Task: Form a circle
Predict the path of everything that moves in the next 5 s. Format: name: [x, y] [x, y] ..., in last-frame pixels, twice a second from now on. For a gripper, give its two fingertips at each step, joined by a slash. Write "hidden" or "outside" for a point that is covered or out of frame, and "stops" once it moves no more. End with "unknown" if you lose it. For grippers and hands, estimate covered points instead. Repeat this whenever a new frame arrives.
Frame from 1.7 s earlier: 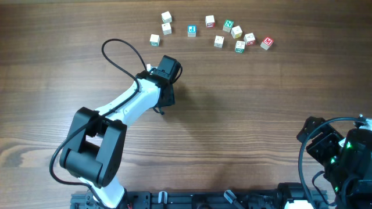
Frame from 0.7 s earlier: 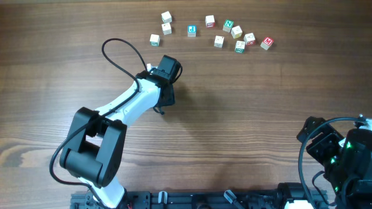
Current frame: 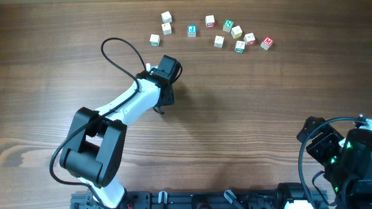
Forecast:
robot's left gripper: [151, 99]/[163, 98] [151, 96]/[162, 95] [171, 98]/[171, 98] [169, 105]/[169, 105] [167, 107]/[167, 107] [166, 110]/[166, 110] stops

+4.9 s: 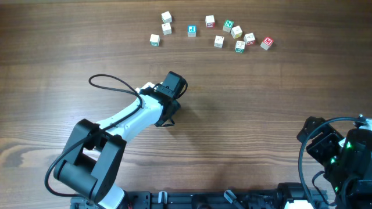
robot's left gripper: [164, 112]/[164, 112] [164, 112]/[164, 112] [164, 112]/[164, 112] [161, 114]/[161, 114] [157, 111]/[157, 111] [153, 106]/[153, 106] [152, 109]/[152, 109] [138, 83]/[138, 83] [153, 76]/[153, 76] [164, 75]/[164, 75] [160, 85]/[160, 85]

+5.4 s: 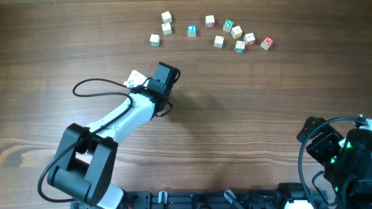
robot's left gripper: [158, 90]/[158, 90] [157, 89]/[157, 89] [137, 97]/[150, 84] [109, 105]/[139, 92] [98, 110]/[124, 104] [95, 112]/[124, 108] [98, 112]/[127, 109] stops
robot's right gripper: [310, 117]/[338, 141] [310, 117]/[338, 141] [310, 118]/[338, 141] [310, 118]/[338, 141] [310, 118]/[338, 141] [310, 118]/[338, 141] [310, 118]/[338, 141] [310, 118]/[338, 141] [288, 96]/[314, 107] [283, 101]/[313, 97] [274, 104]/[300, 106]

